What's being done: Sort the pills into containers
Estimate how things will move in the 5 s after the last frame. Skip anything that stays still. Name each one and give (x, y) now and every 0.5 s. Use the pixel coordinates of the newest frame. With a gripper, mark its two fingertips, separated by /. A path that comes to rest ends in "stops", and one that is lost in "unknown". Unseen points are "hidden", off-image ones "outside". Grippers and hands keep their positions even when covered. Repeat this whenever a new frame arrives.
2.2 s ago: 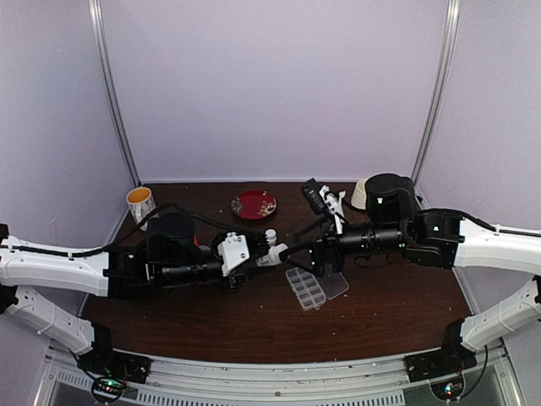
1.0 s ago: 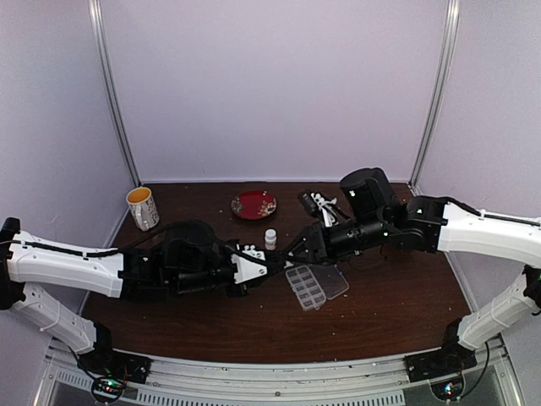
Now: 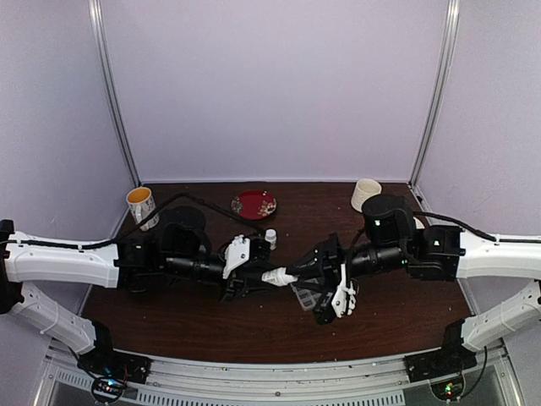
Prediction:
white pill bottle: (276, 277) (276, 273) (271, 268) (268, 263) (267, 262) (267, 262) (269, 273) (262, 273) (254, 271) (258, 272) (258, 271)
white bottle cap: (290, 276) (290, 271) (285, 266) (282, 260) (281, 259) (280, 258) (284, 271) (292, 262) (308, 232) hidden hidden
left gripper: (276, 287)/(277, 269) (276, 283)/(275, 265) (273, 279)/(270, 260) (269, 274)/(267, 256) (268, 272)/(266, 255) (268, 272)/(266, 255) (268, 284)/(269, 265) (262, 283)/(262, 264) (255, 282)/(254, 263) (260, 282)/(257, 264) (261, 281)/(257, 263)
right gripper: (292, 283)/(287, 269) (312, 293)/(309, 242) (326, 241)/(337, 218) (293, 250)/(299, 241) (274, 258)/(279, 251) (275, 263)/(280, 254) (283, 280)/(281, 263) (292, 268)/(289, 252) (316, 245)/(322, 229) (364, 261)/(367, 257) (352, 274)/(352, 267)

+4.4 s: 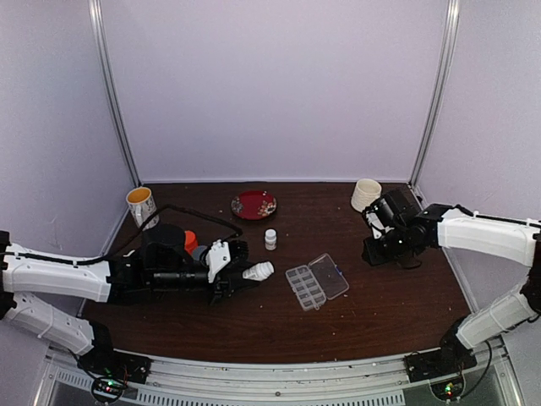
white pill bottle: (258, 272) (258, 271) (259, 270) (267, 282) (278, 297) (287, 301) (290, 299) stops
left gripper: (260, 282)/(257, 264) (261, 281)/(257, 263) (263, 280)/(257, 262) (271, 291)/(266, 275) (282, 305)/(278, 290) (292, 308)/(288, 293) (294, 307)/(291, 291) stops
right gripper: (366, 258)/(370, 255) (354, 271)/(355, 265) (341, 283)/(339, 274) (337, 274)/(338, 266) (338, 265)/(342, 258) (322, 274)/(326, 268) (300, 284)/(303, 279) (292, 291)/(295, 286) (289, 294)/(293, 289) (291, 294)/(295, 289) (295, 288)/(298, 284)

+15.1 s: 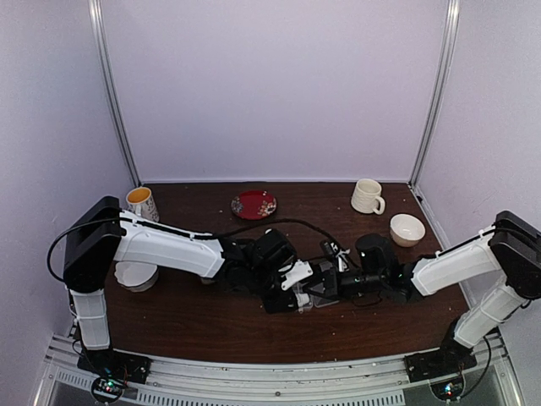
white pill bottle: (296, 298) (295, 298) (295, 299) (294, 299) (291, 300) (288, 300) stops
left gripper: (298, 307)/(299, 290) (298, 308)/(299, 291) (297, 308)/(298, 291) (297, 309)/(298, 292) (294, 309)/(294, 292) (290, 310)/(291, 292) stops
right gripper: (303, 289)/(306, 284) (305, 288)/(308, 283) (307, 287)/(310, 282) (309, 286)/(313, 281) (301, 291)/(305, 286) (293, 296)/(297, 290) (290, 295)/(293, 290) (290, 295)/(294, 290) stops

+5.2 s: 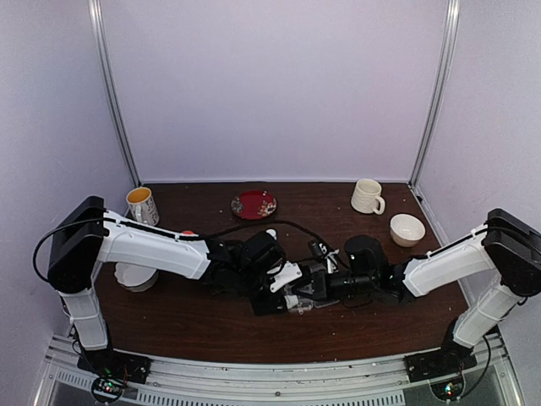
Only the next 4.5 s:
white pill bottle: (285, 299) (285, 299) (284, 300) (284, 301) (284, 301) (282, 293) (272, 269) (237, 231) (185, 197) (172, 191)
left gripper: (287, 309)/(289, 292) (287, 309)/(289, 292) (286, 309)/(289, 292) (286, 310)/(288, 293) (286, 310)/(288, 293) (285, 301)/(282, 285) (276, 278)/(269, 262) (243, 243)/(229, 227) (194, 210)/(175, 197) (181, 204)/(162, 191)
right gripper: (292, 291)/(295, 286) (292, 293)/(296, 287) (293, 294)/(296, 289) (301, 294)/(305, 288) (322, 280)/(325, 275) (347, 279)/(350, 272) stops

